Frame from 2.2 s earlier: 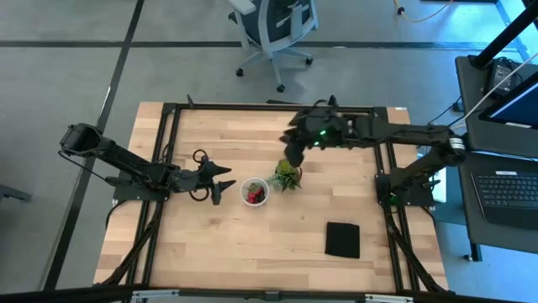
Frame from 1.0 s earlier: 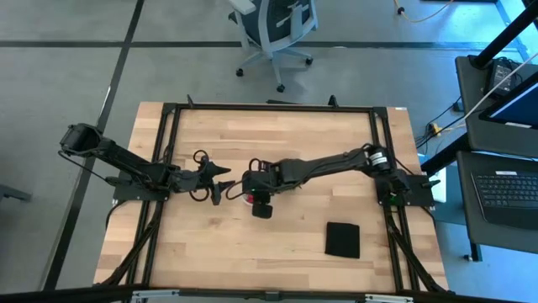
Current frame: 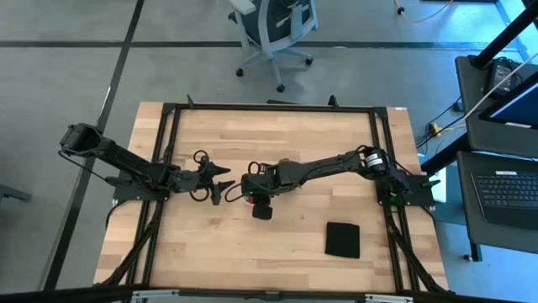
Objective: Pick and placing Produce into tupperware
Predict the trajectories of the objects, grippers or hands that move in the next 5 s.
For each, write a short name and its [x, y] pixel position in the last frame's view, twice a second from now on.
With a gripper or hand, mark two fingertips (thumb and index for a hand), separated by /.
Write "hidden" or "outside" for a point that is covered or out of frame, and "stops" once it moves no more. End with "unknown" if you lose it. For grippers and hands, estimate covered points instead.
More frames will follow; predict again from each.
robot's left gripper: [231, 171]/[236, 181] [232, 170]/[236, 181] [223, 154]/[226, 166] [210, 150]/[211, 163] [213, 149]/[214, 161] [207, 140]/[210, 152] [202, 134]/[206, 145] [203, 132]/[209, 141] [201, 128]/[208, 137] stops
robot's right gripper: [256, 199]/[256, 191] [256, 199]/[257, 188] [268, 164]/[270, 151] [307, 157]/[310, 144] [330, 164]/[331, 153] [345, 160]/[346, 150] [346, 160]/[348, 150] [347, 148]/[352, 139] [343, 146]/[349, 138] stops

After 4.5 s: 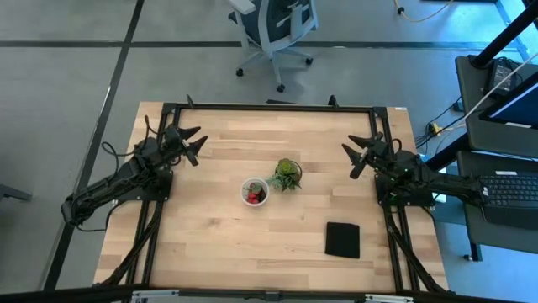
human hand: outside outside outside outside [530, 263]/[514, 268] [523, 252]/[511, 257] [512, 233]/[505, 237] [505, 222]/[501, 226] stops

